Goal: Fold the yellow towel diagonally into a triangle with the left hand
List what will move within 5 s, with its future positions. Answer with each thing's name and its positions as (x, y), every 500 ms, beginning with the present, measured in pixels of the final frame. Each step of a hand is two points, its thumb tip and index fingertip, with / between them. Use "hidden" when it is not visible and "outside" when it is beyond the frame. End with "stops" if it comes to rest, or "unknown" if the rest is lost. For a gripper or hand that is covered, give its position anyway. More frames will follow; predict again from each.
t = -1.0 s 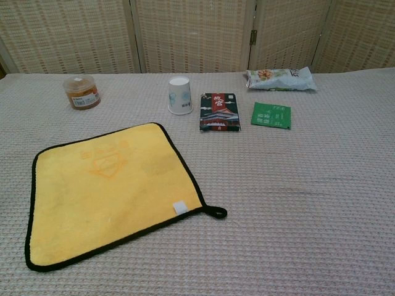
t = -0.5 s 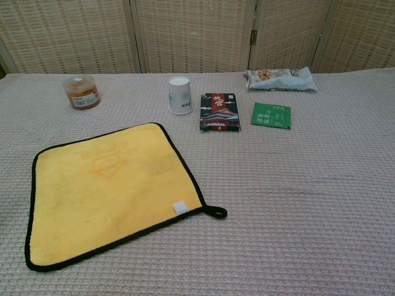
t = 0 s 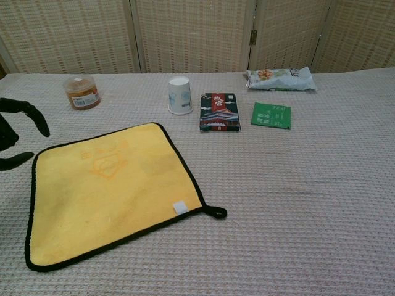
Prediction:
yellow and dark grey towel: (106, 192) (106, 192) (106, 192) (106, 192) (106, 192) (106, 192) (106, 192) (106, 191) (106, 190) (103, 194) (96, 204)
left robot hand: (33, 154)/(48, 136) (96, 136)/(109, 120) (121, 123)/(130, 114) (135, 123)/(143, 116) (147, 123)/(153, 116) (150, 128)/(157, 122) (150, 130)/(155, 124) (147, 129)/(150, 122) (147, 126)/(150, 120) (125, 139)/(130, 134) (82, 168)/(89, 161)

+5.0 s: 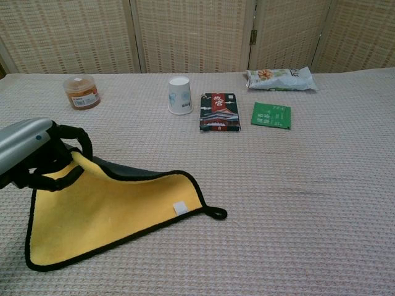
yellow and dark grey towel: (96, 204) (93, 211) (89, 212) (90, 214) (90, 215) (90, 215) (90, 215) (90, 215) (88, 218) (85, 216) (85, 216)
left robot hand: (82, 168)/(89, 161) (75, 210)/(82, 201) (44, 221)/(53, 213) (28, 238)/(59, 203) (1, 213)/(33, 168) (0, 213)/(28, 170) (0, 209)/(30, 175) (1, 203)/(33, 179) (2, 199)/(32, 178) (0, 180)/(24, 149) (0, 184)/(11, 152)

